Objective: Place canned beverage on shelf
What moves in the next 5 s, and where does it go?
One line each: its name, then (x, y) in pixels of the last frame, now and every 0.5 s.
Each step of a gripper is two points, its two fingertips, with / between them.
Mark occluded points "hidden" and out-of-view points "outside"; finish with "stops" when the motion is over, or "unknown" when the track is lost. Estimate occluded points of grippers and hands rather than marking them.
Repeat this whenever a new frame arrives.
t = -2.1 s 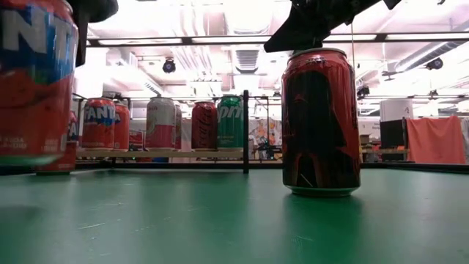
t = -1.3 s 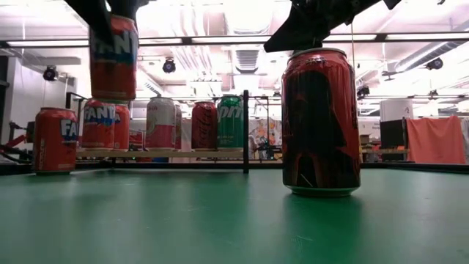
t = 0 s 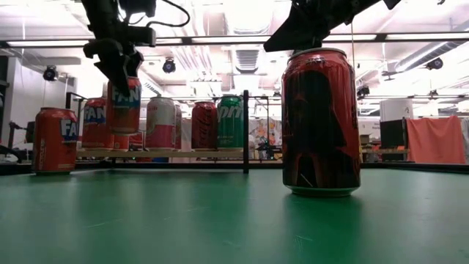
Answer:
red Fanta can: (124, 106) (125, 111) (127, 117) (127, 121) stops
robot's left gripper: (136, 94)/(129, 96) (136, 100)/(129, 101) (139, 105)/(132, 107) (138, 109)/(132, 111) (138, 110)/(133, 112) (139, 110)/(133, 112) (138, 111)/(132, 114) (138, 111)/(132, 114) (138, 111)/(132, 114) (139, 110)/(134, 114) (143, 99)/(139, 103)

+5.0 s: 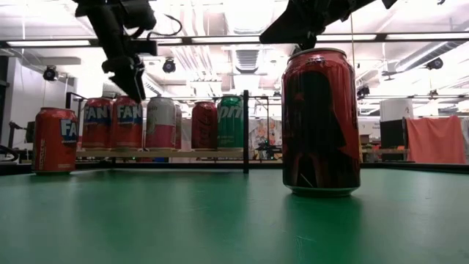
robot's left gripper: (143, 99)/(139, 103) (129, 91)/(124, 87) (116, 98)/(115, 98) (116, 103)/(116, 103) (122, 100)/(122, 100) (134, 89)/(134, 89) (132, 101)/(132, 101) (135, 91)/(135, 91) (126, 100)/(126, 100) (125, 107)/(125, 107) (131, 106)/(131, 106)

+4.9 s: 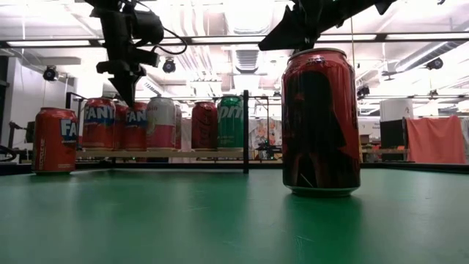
robot's left gripper: (131, 106)/(131, 106) (143, 95)/(143, 95) (145, 103)/(145, 103) (146, 103)/(146, 103) (145, 99)/(145, 99) (145, 99)/(145, 99) (145, 102)/(145, 102) (140, 101)/(140, 101) (137, 91)/(137, 91) (131, 109)/(131, 109) (134, 108)/(134, 108)

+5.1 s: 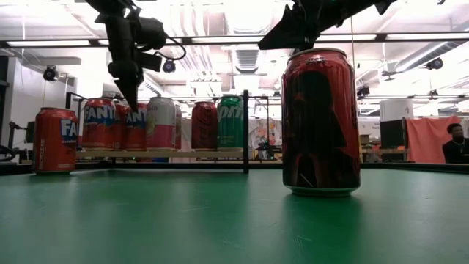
red Coca-Cola Zero can: (321, 122) (321, 122) (321, 122) (321, 122) (321, 122) (321, 122) (321, 122) (321, 122) (321, 122) (312, 121) (298, 119)
robot's left gripper: (134, 108)/(134, 108) (136, 108)/(136, 108) (143, 96)/(143, 96) (165, 41)/(165, 41) (167, 2)/(167, 2) (166, 3)/(166, 3) (163, 7)/(163, 7) (163, 8)/(163, 8) (163, 8)/(163, 8) outside (187, 2)/(187, 2)
robot's right gripper: (258, 46)/(258, 46) (258, 47)/(258, 47) (258, 46)/(258, 47) (254, 36)/(254, 36) (239, 16)/(240, 16) (233, 16)/(233, 16) (288, 17)/(288, 17) (317, 24)/(318, 25) (329, 22)/(351, 51) (412, 56)/(401, 66) (351, 95)/(351, 95)

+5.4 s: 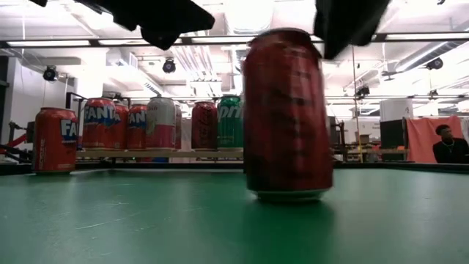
red Coca-Cola Zero can: (287, 117) (270, 115) (270, 115) (270, 115) (270, 115) (267, 116) (245, 112) (198, 72) (188, 66) (188, 85) (192, 104)
robot's left gripper: (210, 24)/(210, 24) (199, 23)/(199, 23) outside outside outside outside outside outside outside (146, 9)/(146, 9) (142, 47)/(142, 47)
robot's right gripper: (342, 57)/(342, 57) (322, 34)/(322, 34) outside outside/(291, 10) outside/(297, 47) (292, 43)/(284, 86) (260, 69)/(264, 90) (203, 30)/(213, 55) (186, 39)/(195, 49) (187, 57)/(195, 63) (190, 87)/(199, 89)

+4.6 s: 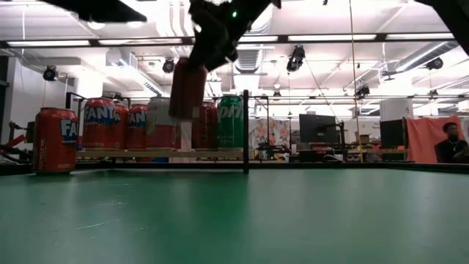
red Coca-Cola Zero can: (188, 89) (192, 104) (193, 105) (193, 105) (193, 106) (193, 111) (197, 121) stops
robot's left gripper: (146, 18)/(146, 18) (143, 54)/(143, 54) (155, 76)/(155, 76) (182, 108)/(182, 108) (196, 126)/(196, 126) (196, 129)/(196, 129) (200, 124)/(200, 124) stops
robot's right gripper: (187, 68)/(195, 72) (191, 87)/(199, 89) (191, 87)/(200, 89) (191, 87)/(200, 89) (192, 88)/(201, 90) (193, 100)/(201, 100) (192, 103)/(201, 103) (192, 103)/(202, 102) (192, 97)/(202, 95) (190, 70)/(199, 72) (192, 81)/(199, 83)

